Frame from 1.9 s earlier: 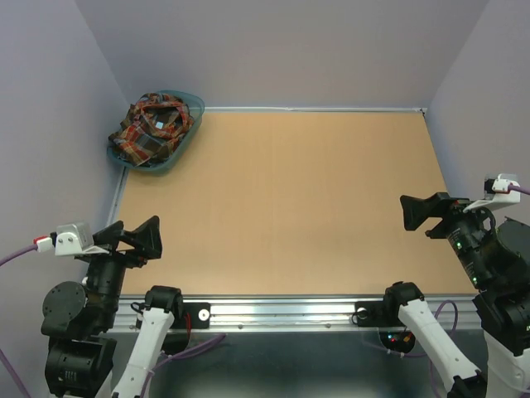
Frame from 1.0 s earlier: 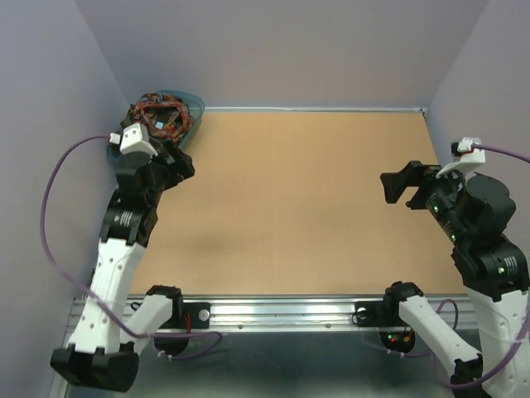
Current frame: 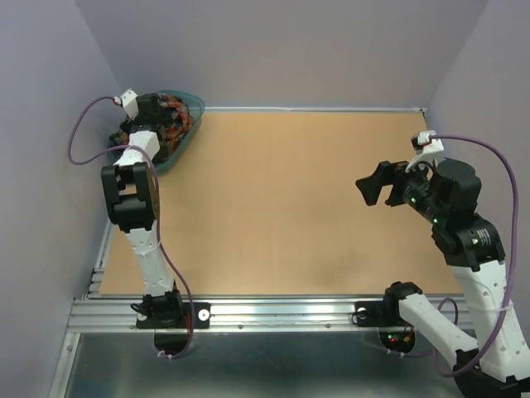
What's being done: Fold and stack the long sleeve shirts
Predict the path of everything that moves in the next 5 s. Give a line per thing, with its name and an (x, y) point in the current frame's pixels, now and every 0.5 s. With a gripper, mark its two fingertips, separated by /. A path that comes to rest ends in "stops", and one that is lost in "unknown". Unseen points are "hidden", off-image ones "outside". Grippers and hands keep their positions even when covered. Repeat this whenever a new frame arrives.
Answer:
robot's left gripper: (145, 138)/(162, 122) (140, 127)/(158, 110) (121, 90)/(141, 69) (132, 118)/(151, 100) (141, 122)/(163, 115) (145, 132)/(169, 127) (140, 133)/(163, 127) (142, 137)/(165, 131) (123, 117)/(150, 110) (97, 122)/(132, 113) (140, 132)/(155, 131)

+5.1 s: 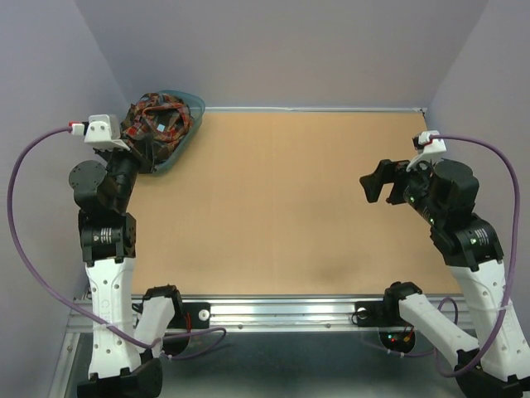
red and brown plaid shirt: (152, 129) (152, 129) (152, 129) (152, 129) (152, 127) (156, 113) (181, 96) (229, 192) (246, 254) (245, 271) (244, 278)
robot's left gripper: (151, 133)/(151, 133) (127, 133)/(161, 129) (142, 148)/(166, 135) (143, 137)/(164, 124) (154, 130)/(154, 130) (124, 66)/(124, 66) (164, 2)/(164, 2) (191, 33)/(191, 33) (184, 132)/(204, 123) (225, 194)/(243, 190) (244, 219)/(260, 218)
robot's right gripper: (361, 176)/(391, 172) (361, 175)/(392, 171) (362, 177)/(392, 172) (359, 177)/(388, 171) (358, 176)/(387, 171) (358, 176)/(387, 171) (361, 177)/(391, 171) (361, 176)/(391, 170) (351, 178)/(379, 171) (318, 202)/(340, 201) (288, 248)/(308, 245)

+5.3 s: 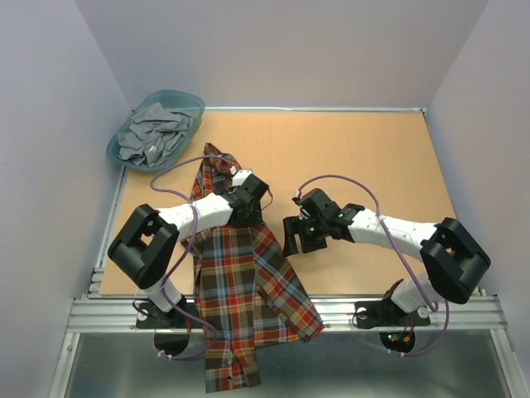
red and brown plaid shirt: (244, 278) (244, 278) (248, 276) (268, 230) (290, 176) (287, 133) (283, 138) (285, 174) (288, 215) stops
robot's left gripper: (240, 220)/(255, 219) (237, 225)/(250, 223) (243, 225)/(243, 225) (228, 184)/(228, 184) (241, 94)/(241, 94) (203, 24)/(203, 24) (158, 44)/(158, 44) (175, 61)/(175, 61) (218, 114)/(240, 106) (206, 136)/(231, 129) (215, 207)/(239, 204)
robot's right gripper: (283, 256)/(301, 253) (280, 262)/(290, 260) (293, 259)/(293, 259) (328, 219)/(328, 219) (363, 124)/(363, 124) (386, 62)/(386, 62) (410, 78)/(410, 78) (376, 117)/(376, 117) (346, 152)/(372, 150) (346, 187)/(366, 185) (342, 200)/(360, 195)

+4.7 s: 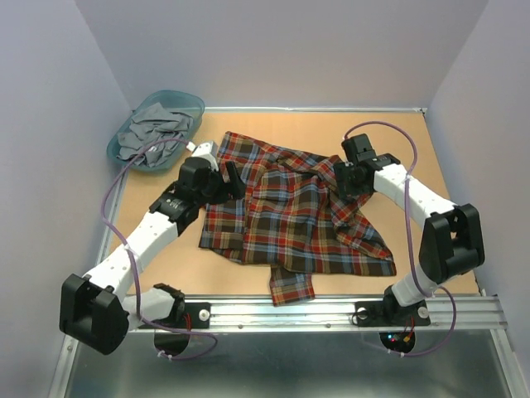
red and brown plaid shirt: (288, 215) (288, 215) (290, 215) (315, 213) stops
robot's left gripper: (221, 189)/(245, 185) (215, 211)/(238, 208) (213, 213)/(237, 210) (211, 213)/(235, 208) (210, 211)/(231, 207) (216, 214)/(232, 212) (225, 212)/(225, 212) (239, 197)/(239, 197) (245, 196)/(245, 196) (245, 194)/(246, 194) (194, 162)/(216, 153)
robot's right gripper: (345, 195)/(364, 192) (344, 202)/(357, 199) (362, 179)/(362, 179) (400, 126)/(415, 129) (304, 181)/(324, 176) (280, 209)/(299, 203) (280, 211)/(299, 206) (255, 223)/(275, 211) (237, 227)/(256, 213) (250, 212)/(250, 212) (286, 161)/(286, 161)

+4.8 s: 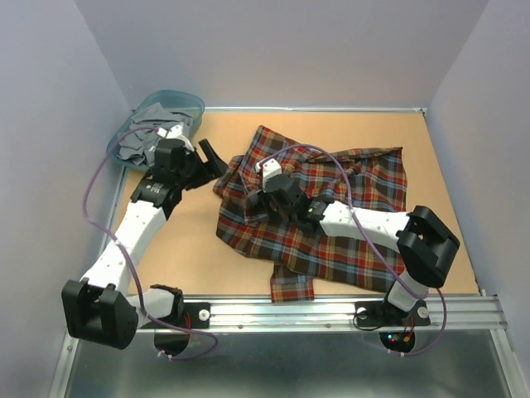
red and brown plaid shirt: (317, 214) (314, 205) (315, 205) (316, 206) (316, 206) (318, 205) (319, 204) (318, 205) (317, 205) (317, 201) (316, 194)
robot's left gripper: (206, 175)/(227, 166) (197, 189)/(219, 180) (194, 195)/(217, 187) (201, 201)/(223, 195) (211, 200)/(229, 193) (221, 196)/(222, 196) (216, 205)/(217, 204) (210, 202)/(215, 199) (214, 180)/(230, 172) (238, 185)/(250, 180) (226, 183)/(236, 175)
robot's right gripper: (266, 197)/(266, 197) (334, 79)/(334, 79) (338, 71)/(366, 68) (359, 137)/(383, 143) (369, 160)/(383, 167) (390, 163)/(402, 173) (400, 164)/(412, 174) (365, 149)/(379, 158) (369, 172)/(387, 185) (384, 203)/(397, 217) (392, 195)/(401, 209)

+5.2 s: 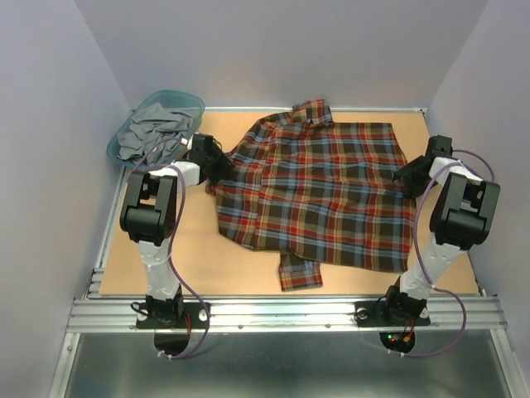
robot's left gripper: (224, 174)/(233, 166) (212, 153)/(230, 142) (183, 172)/(206, 163) (179, 180)/(203, 171) (181, 180)/(205, 172) (181, 173)/(205, 164) (186, 180)/(209, 171) (219, 197)/(242, 193) (227, 209)/(249, 205) (221, 214)/(241, 206) (216, 195)/(238, 188)
robot's right gripper: (396, 182)/(405, 195) (369, 164)/(388, 175) (269, 249)/(289, 240) (282, 272)/(297, 266) (286, 256)/(286, 256) (255, 225)/(255, 225) (249, 263)/(256, 252) (303, 197)/(326, 193) (361, 207)/(380, 219) (380, 204)/(394, 223) (377, 193)/(396, 206)

